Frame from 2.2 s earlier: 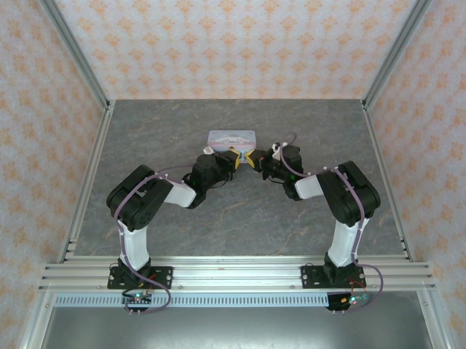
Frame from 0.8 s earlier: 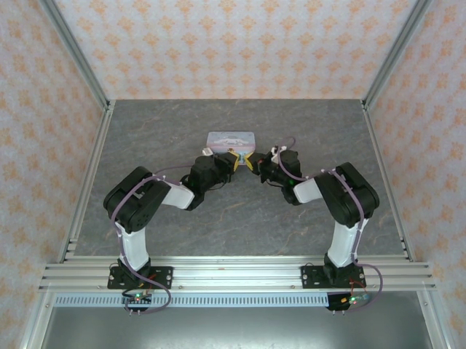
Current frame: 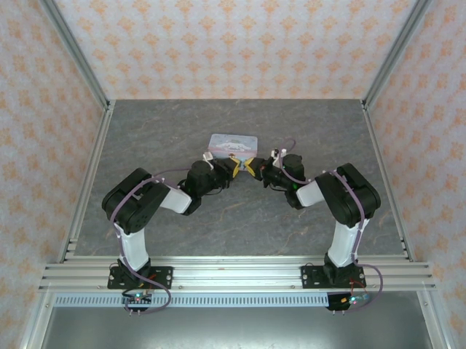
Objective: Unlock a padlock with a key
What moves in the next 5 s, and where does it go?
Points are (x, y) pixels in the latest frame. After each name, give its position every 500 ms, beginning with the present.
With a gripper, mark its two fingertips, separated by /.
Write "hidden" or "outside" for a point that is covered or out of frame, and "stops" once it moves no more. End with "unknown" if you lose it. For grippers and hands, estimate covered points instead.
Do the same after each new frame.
light blue and pink tin box: (232, 152) (232, 154) (233, 155) (235, 157) (236, 157) (234, 156) (232, 157) (231, 162) (229, 166) stops
small teal padlock: (238, 163) (237, 166) (238, 167) (238, 168) (239, 168) (237, 167) (235, 169) (232, 175) (229, 178) stops
small metal key: (245, 164) (243, 167) (244, 168) (245, 168) (245, 169) (244, 168) (241, 170) (239, 176) (237, 180) stops
robot's left gripper: (241, 163)/(242, 162) (241, 166)/(241, 165) (240, 167)/(241, 166) (241, 167)/(241, 166) (243, 168)/(243, 167) (242, 167)/(242, 165) (240, 167)/(240, 166) (236, 178)/(236, 177) (234, 178)/(234, 177) stops
robot's right gripper: (242, 165)/(242, 165) (240, 168)/(240, 168) (240, 169)/(240, 169) (241, 169)/(241, 169) (242, 170)/(242, 170) (241, 168)/(241, 168) (239, 168)/(239, 168) (237, 181)/(237, 181) (235, 182)/(235, 182) (230, 186)/(230, 186) (232, 185)/(232, 185)

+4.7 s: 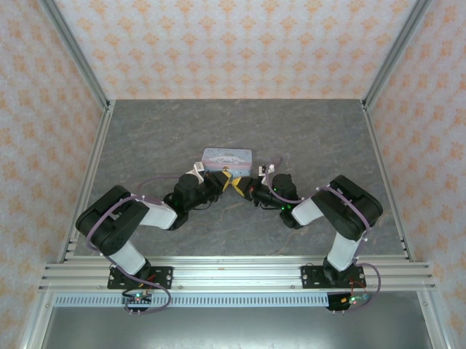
robot's right gripper: (230, 185)/(230, 185) (233, 185)/(233, 185) (235, 187)/(235, 187) (240, 188)/(240, 188) (240, 191)/(240, 191) (238, 189)/(238, 189) (240, 190)/(240, 190) (240, 188)/(240, 188) (239, 186)/(239, 186) stops

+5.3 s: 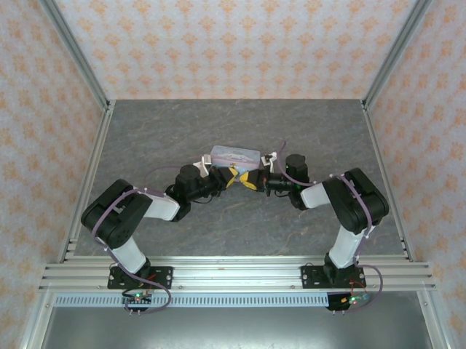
light blue and pink tin box: (235, 164) (236, 163) (232, 160) (228, 158) (227, 157) stops
robot's right gripper: (240, 181)/(240, 181) (242, 179)/(242, 179) (238, 175)/(238, 175) (235, 171)/(235, 171) (235, 171)/(235, 171) (232, 173)/(232, 173) (231, 171)/(232, 173) (231, 169)/(233, 175) (233, 171)/(234, 174) stops

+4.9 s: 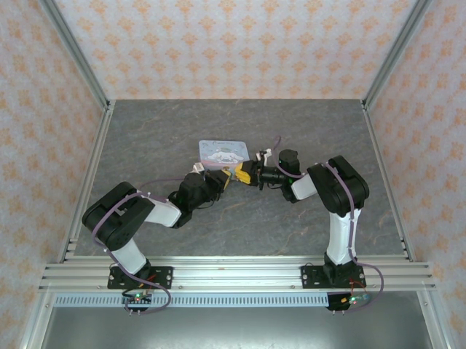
light blue and pink tin box: (224, 160) (226, 161) (227, 163) (231, 166) stops
small teal padlock: (229, 174) (230, 176) (231, 177) (231, 181) (232, 185) (232, 186) (232, 185) stops
small metal key: (235, 178) (236, 179) (237, 181) (237, 185) (237, 190) (238, 190) (238, 189) (238, 189) (239, 188) stops
robot's left gripper: (231, 176)/(231, 175) (233, 177)/(233, 176) (234, 178)/(234, 177) (234, 182)/(235, 181) (236, 186)/(236, 185) (236, 185)/(236, 184) (236, 185)/(236, 184) (236, 185)/(236, 184) (236, 185)/(237, 184) (236, 185)/(237, 184) (237, 181)/(237, 180)
robot's right gripper: (234, 172)/(235, 175) (236, 175)/(238, 180) (241, 170)/(243, 177) (250, 167)/(253, 175) (249, 182)/(252, 188) (250, 186)/(252, 191) (241, 185)/(243, 189) (239, 185)/(241, 189) (238, 186)/(239, 189) (238, 187)/(238, 187) (236, 181)/(236, 181)

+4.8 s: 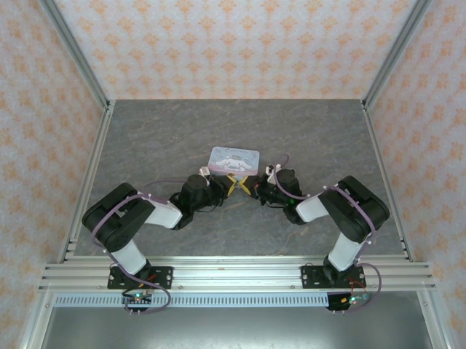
light blue and pink tin box: (234, 167) (231, 165) (232, 165) (232, 167) (235, 172) (234, 166) (232, 160) stops
small teal padlock: (234, 182) (232, 181) (232, 182) (232, 185) (231, 194) (231, 188) (231, 182) (233, 179) stops
small metal key: (239, 185) (237, 184) (237, 185) (237, 189) (236, 200) (234, 194) (231, 188) (233, 185) stops
robot's left gripper: (237, 183)/(237, 181) (235, 181)/(236, 180) (235, 181)/(236, 181) (236, 182)/(237, 181) (236, 197)/(238, 197) (222, 193)/(237, 191) (202, 179)/(219, 172) (199, 150)/(218, 141) (200, 147)/(220, 137) stops
robot's right gripper: (236, 184)/(236, 184) (235, 181)/(235, 181) (235, 184)/(235, 184) (234, 184)/(236, 192) (236, 179)/(240, 185) (232, 180)/(236, 186) (227, 165)/(232, 170) (242, 169)/(249, 172) (235, 187)/(243, 188) (226, 180)/(233, 181) (230, 181)/(231, 181)

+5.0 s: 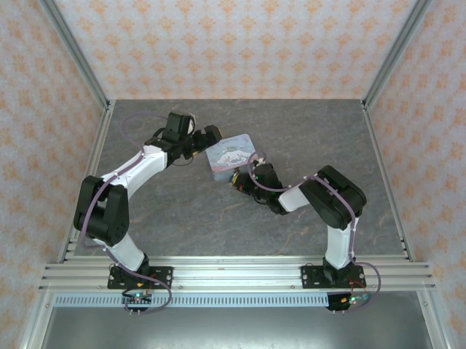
light blue and pink tin box: (232, 157) (234, 159) (238, 160) (241, 159) (242, 158) (244, 156) (248, 154) (249, 153) (251, 148) (262, 142) (256, 153)
small teal padlock: (235, 178) (238, 180) (242, 181) (243, 180) (245, 178) (246, 175) (253, 172) (255, 170) (257, 166) (265, 161) (262, 172)
small metal key: (232, 184) (236, 186) (240, 188) (240, 186) (240, 183) (242, 180) (250, 176) (252, 175) (253, 174) (260, 166) (258, 177)
robot's left gripper: (200, 145)/(219, 135) (197, 152)/(217, 144) (200, 166)/(223, 163) (200, 168)/(224, 166) (203, 166)/(225, 165) (205, 165)/(226, 164) (208, 163)/(229, 162) (209, 162)/(230, 161) (210, 161)/(231, 160) (201, 176)/(222, 176) (206, 153)/(229, 153)
robot's right gripper: (230, 181)/(231, 181) (234, 183)/(234, 183) (238, 183)/(238, 183) (240, 183)/(240, 183) (242, 180)/(242, 180) (244, 177)/(244, 177) (251, 173)/(251, 173) (253, 170)/(253, 170) (256, 167)/(256, 167) (264, 160)/(264, 160) (261, 170)/(261, 170)

